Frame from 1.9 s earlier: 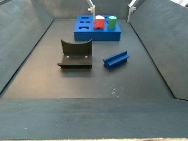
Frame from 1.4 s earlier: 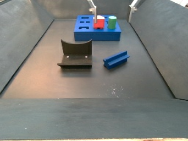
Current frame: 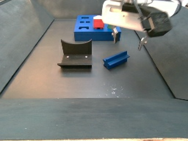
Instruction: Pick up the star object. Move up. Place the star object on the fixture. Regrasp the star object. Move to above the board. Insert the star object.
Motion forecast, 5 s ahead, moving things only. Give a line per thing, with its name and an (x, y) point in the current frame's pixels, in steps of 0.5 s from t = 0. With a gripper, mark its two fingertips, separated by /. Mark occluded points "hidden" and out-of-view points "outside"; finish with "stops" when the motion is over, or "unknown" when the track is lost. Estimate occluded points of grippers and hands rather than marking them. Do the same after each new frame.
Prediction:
blue star peg: (116, 60) (116, 60) (116, 60) (116, 60) (116, 60) (117, 61) (117, 61) (119, 61) (120, 60) (121, 52) (122, 45)
gripper: (117, 44)/(137, 50) (117, 49)/(134, 57) (114, 52)/(128, 60) (115, 52)/(129, 62) (114, 58)/(128, 68) (113, 58)/(127, 68) (117, 60)/(123, 65) (119, 61)/(126, 65) (120, 59)/(127, 64) (121, 50)/(128, 55) (122, 44)/(129, 49)

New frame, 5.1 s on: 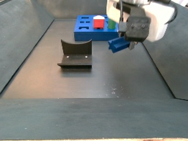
blue star peg: (122, 44) (124, 34) (118, 29) (112, 25) (105, 20) (96, 21) (83, 14) (77, 12) (75, 13) (77, 30) (76, 44)
gripper: (122, 42)/(129, 47) (125, 32)/(133, 36) (127, 18)/(136, 22) (114, 20)/(124, 23) (101, 22)/(111, 24) (90, 24)/(100, 24) (78, 15)/(89, 16) (71, 13)/(83, 14) (70, 13)/(81, 13) (72, 29)/(82, 28) (71, 45)/(81, 45)

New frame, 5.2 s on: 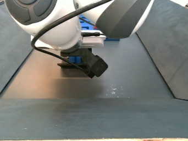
gripper: (71, 47)/(80, 47) (65, 46)/(86, 46) (62, 32)/(85, 31) (60, 16)/(84, 15) (62, 4)/(86, 2) (61, 6)/(86, 3) (61, 7)/(86, 4) (61, 5)/(87, 4) (61, 4)/(87, 3) (62, 7)/(88, 5) (65, 27)/(89, 24)

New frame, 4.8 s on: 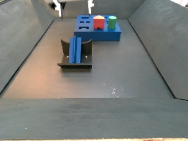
blue star peg: (75, 50) (75, 50) (75, 50) (74, 45) (71, 30) (66, 13) hidden hidden hidden hidden hidden
gripper: (64, 20)/(89, 18) (66, 36)/(89, 34) (67, 47)/(88, 45) (71, 42)/(80, 42) (66, 26)/(77, 26) (61, 6)/(73, 6) outside outside outside outside outside

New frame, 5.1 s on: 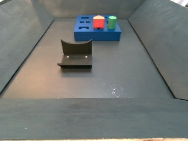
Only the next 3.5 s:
blue star peg: hidden hidden hidden (114, 1) (111, 2) (109, 11) (111, 13) (110, 15)
gripper: outside outside outside outside outside (107, 8)/(113, 9) (108, 8)/(114, 10) (108, 13)/(114, 14)

